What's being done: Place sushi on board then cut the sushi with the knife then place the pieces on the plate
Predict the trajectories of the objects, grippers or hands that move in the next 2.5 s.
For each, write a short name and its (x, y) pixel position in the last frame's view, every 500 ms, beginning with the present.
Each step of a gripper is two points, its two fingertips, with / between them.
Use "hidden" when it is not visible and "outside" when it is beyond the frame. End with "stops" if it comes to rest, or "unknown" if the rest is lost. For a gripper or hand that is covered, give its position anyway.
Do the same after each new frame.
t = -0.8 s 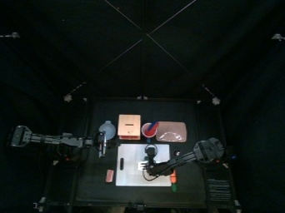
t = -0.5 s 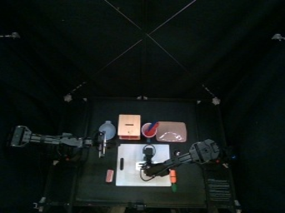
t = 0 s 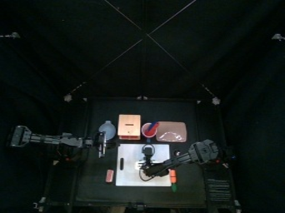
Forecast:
left gripper: (120, 145)/(120, 145) (120, 145)/(120, 145) (119, 143)/(119, 144) (118, 141)/(118, 142) (118, 140)/(118, 141) (117, 139)/(117, 141)
right gripper: (139, 164)/(154, 162) (143, 157)/(159, 149) (155, 131)/(152, 124) (154, 129)/(150, 123) (152, 126)/(148, 121) (151, 125)/(147, 120)

